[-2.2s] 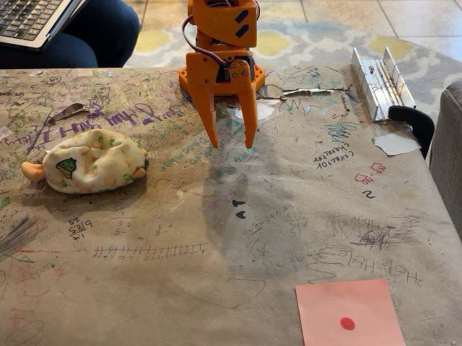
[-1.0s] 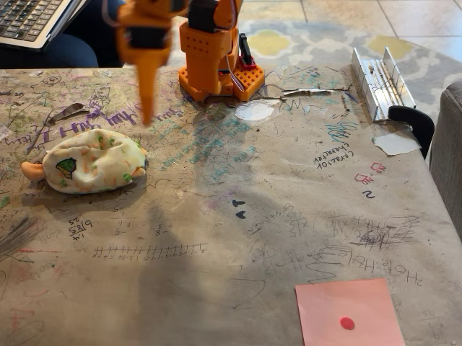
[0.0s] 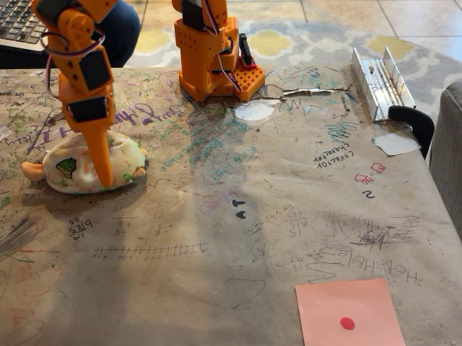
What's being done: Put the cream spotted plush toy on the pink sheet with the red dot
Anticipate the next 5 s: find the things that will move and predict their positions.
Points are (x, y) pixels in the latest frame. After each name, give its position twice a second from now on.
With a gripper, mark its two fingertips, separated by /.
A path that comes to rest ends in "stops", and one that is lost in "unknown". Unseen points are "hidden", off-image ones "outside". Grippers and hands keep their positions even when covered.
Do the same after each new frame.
cream spotted plush toy: (92, 162) (74, 146) hidden hidden hidden (275, 194) (278, 161) (282, 127) hidden hidden (267, 281)
gripper: (110, 146)/(110, 186) (86, 148)/(85, 150) (271, 0)/outside outside (287, 15)/outside (242, 143)/(280, 159) (241, 184)/(276, 222) (250, 172)/(253, 174) outside outside (242, 114)/(304, 78)

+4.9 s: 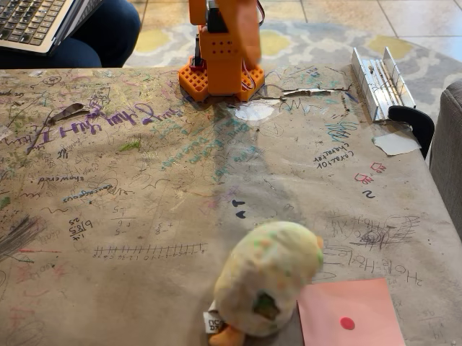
cream spotted plush toy: (266, 281) (271, 282) (274, 282) (274, 282) (274, 282) (254, 249) (313, 13) (292, 77) (271, 141) (250, 205) (238, 202)
gripper: (257, 77)/(322, 21) (222, 190)/(259, 221) (222, 221)/(260, 254) (241, 250)/(285, 277) (242, 262)/(281, 291) (251, 244)/(252, 245) (301, 15)/(302, 14) outside (241, 98)/(270, 119) (229, 214)/(272, 256) (261, 182)/(295, 214)

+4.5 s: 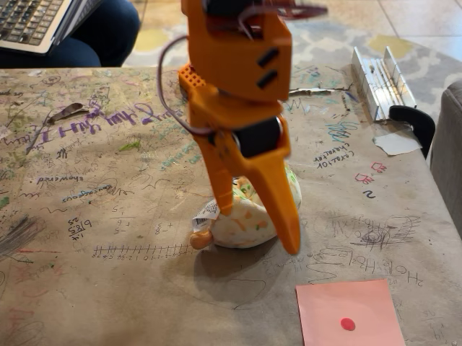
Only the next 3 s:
cream spotted plush toy: (250, 205) (238, 202) (230, 196) (227, 191) hidden hidden (289, 32)
gripper: (229, 214)/(272, 256) (261, 182)/(295, 214) (224, 187)/(256, 221) (215, 181)/(224, 190) (282, 123)/(283, 122) outside outside

